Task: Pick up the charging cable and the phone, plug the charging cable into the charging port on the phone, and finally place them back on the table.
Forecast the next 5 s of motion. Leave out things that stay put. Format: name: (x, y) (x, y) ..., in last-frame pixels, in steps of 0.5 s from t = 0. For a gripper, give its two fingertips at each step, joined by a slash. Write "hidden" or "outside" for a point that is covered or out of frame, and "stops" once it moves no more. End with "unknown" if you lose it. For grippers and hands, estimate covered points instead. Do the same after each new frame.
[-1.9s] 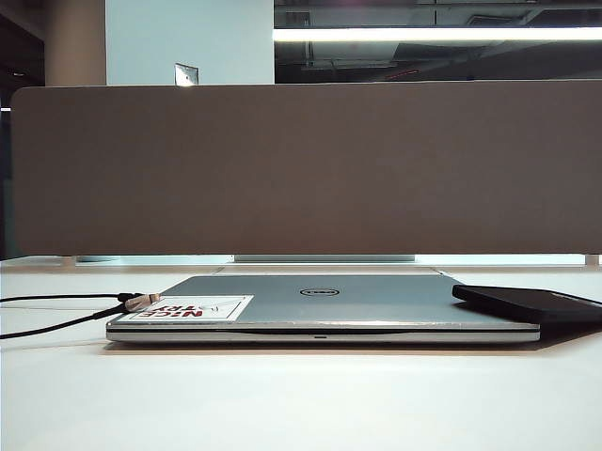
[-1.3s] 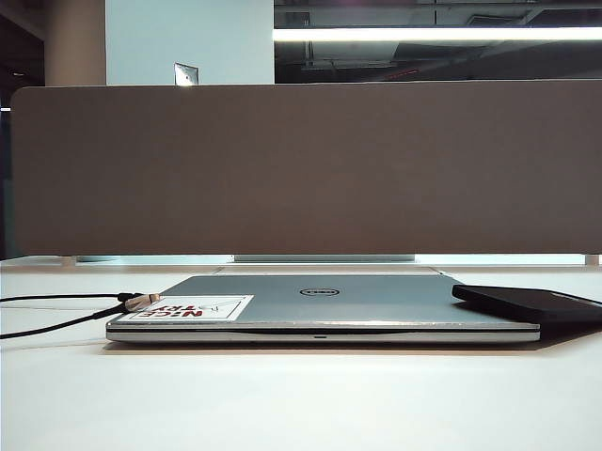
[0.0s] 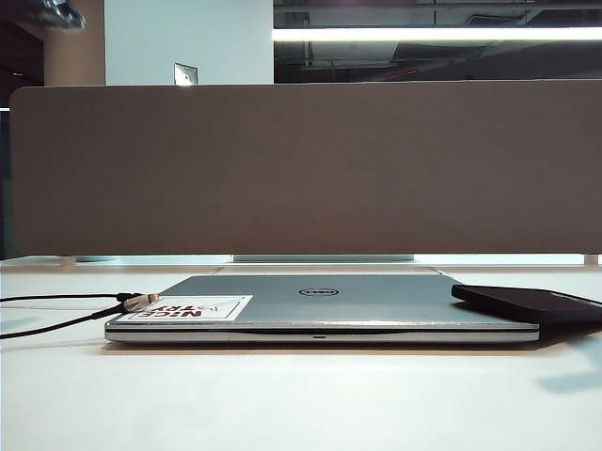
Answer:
robot's left gripper: (76, 30)/(79, 28) (93, 87)/(96, 87) (96, 182)/(99, 184) (71, 237)/(81, 258) (75, 244)/(82, 265) (104, 268)/(109, 291) (106, 298)/(111, 322) (109, 309)/(113, 329) (109, 318)/(113, 339) (116, 312)/(120, 328) (127, 318)/(128, 322)

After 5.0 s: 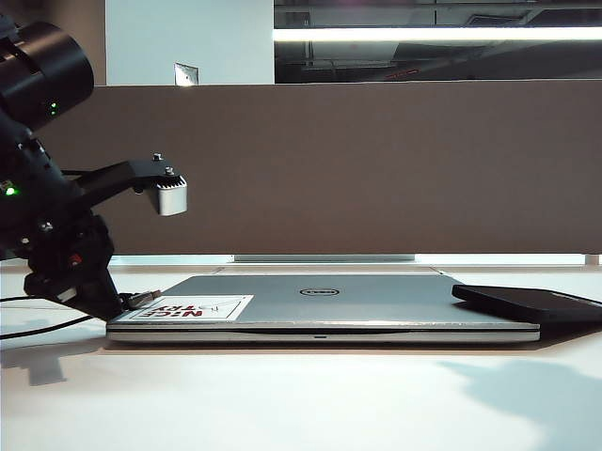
charging cable with silver plug: (140, 300) (156, 227) (177, 123) (215, 109) (211, 149) (212, 175) (214, 184) stops
robot's left gripper: (127, 318)/(128, 322) (140, 244)/(142, 246) (169, 143)/(173, 142) (212, 127)/(216, 124) (199, 162)/(203, 160) (202, 214)/(206, 213) stops
robot's right gripper: outside outside outside outside (600, 62)/(600, 62) (589, 153)/(589, 153) (580, 178)/outside (572, 230)/outside (560, 254)/outside (544, 258)/(600, 322) (539, 273)/(594, 335)

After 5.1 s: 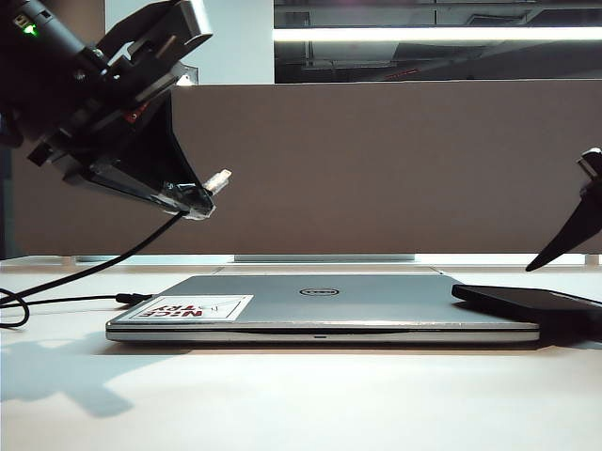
black phone: (536, 304) (528, 302) (520, 297) (516, 295) (501, 282) (501, 266) (518, 234) (564, 184) (584, 204) (591, 253) (597, 296)
robot's right gripper: (536, 273)/(589, 335) (525, 270)/(572, 331) (524, 271)/(563, 323) (529, 277)/(563, 320) (541, 290)/(545, 296) (536, 280)/(540, 285) (554, 224)/(558, 228) (592, 150)/(598, 154) outside outside outside

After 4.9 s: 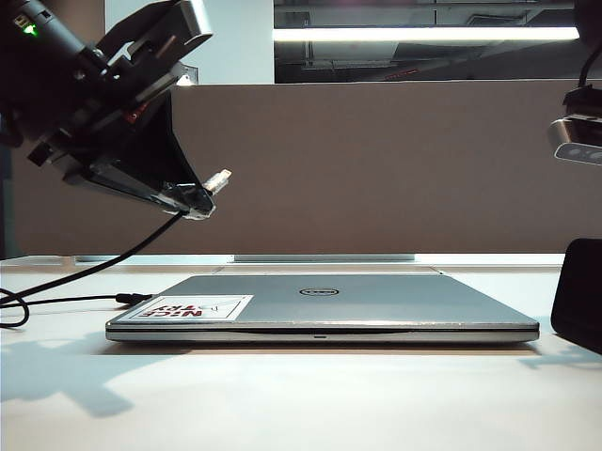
charging cable with silver plug: (214, 184) (215, 183) (216, 183) (216, 182) (216, 182) (216, 182) (224, 181) (240, 179) (256, 177) (262, 177) (269, 183)
black phone: (597, 296) (593, 296) (589, 297) (590, 297) (589, 297) (588, 297) (562, 268) (509, 207) (457, 146) (396, 124) (353, 123)
robot's left gripper: (204, 212)/(208, 211) (204, 211)/(208, 210) (204, 211)/(208, 210) (205, 210)/(209, 209) (205, 210)/(209, 209) (205, 210)/(209, 209) (205, 210)/(209, 209) (205, 210)/(209, 209) (249, 206)/(253, 204) (254, 206)/(259, 203) (254, 208)/(259, 204)
robot's right gripper: outside outside outside outside outside outside outside (573, 251)/(577, 252) (438, 136)/(441, 139) (385, 118)/(387, 122) (314, 119)/(315, 124)

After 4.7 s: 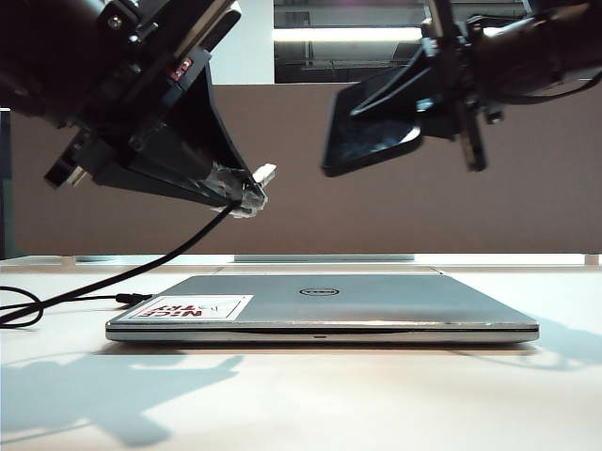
charging cable with silver plug: (262, 178) (272, 186) (280, 192) (281, 189) (281, 189) (284, 191) (284, 188) (283, 184) (274, 182) (277, 185) (293, 191)
black phone: (374, 122) (342, 124) (315, 126) (306, 133) (305, 152) (300, 158) (298, 155) (298, 152) (295, 146) (297, 147) (311, 151)
robot's left gripper: (254, 206)/(259, 203) (255, 215)/(260, 212) (282, 216)/(287, 211) (283, 215)/(288, 210) (283, 214)/(288, 210) (285, 211)/(290, 207) (286, 210)/(291, 205) (292, 208)/(297, 203) (272, 208)/(277, 204) (271, 211)/(275, 207) (269, 213)/(274, 209)
robot's right gripper: (360, 117)/(362, 121) (310, 110)/(311, 114) (307, 123)/(308, 128) (296, 126)/(297, 131) (293, 146)/(294, 151) (287, 152)/(288, 157) (283, 148)/(284, 153) (282, 147)/(282, 151) (282, 141)/(283, 146) (281, 141)/(282, 145) (281, 150)/(282, 154)

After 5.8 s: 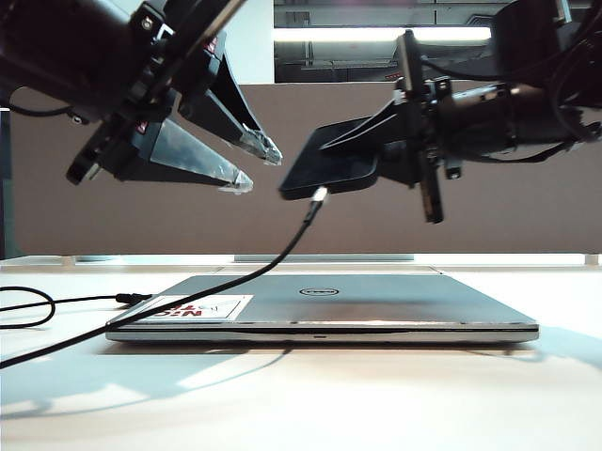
charging cable with silver plug: (318, 199) (433, 228) (549, 258) (593, 284) (593, 299) (595, 323) (594, 336) stops
black phone: (333, 158) (424, 190) (516, 222) (548, 250) (550, 275) (552, 303) (550, 311) stops
robot's left gripper: (248, 184)/(277, 160) (257, 141)/(261, 139) (215, 131)/(219, 129) (216, 132)/(219, 130) (216, 132)/(219, 130) (216, 132)/(219, 130) (213, 129)/(216, 127) (186, 102)/(190, 100) (112, 128)/(115, 126) (93, 155)/(96, 154) (87, 228)/(90, 227)
robot's right gripper: (325, 151)/(326, 156) (384, 161)/(387, 165) (514, 186)/(517, 189) (537, 261)/(541, 264) (543, 284)/(546, 286) (550, 262)/(577, 271) (563, 177)/(564, 177) (539, 67)/(539, 67) (596, 25)/(596, 25) outside outside

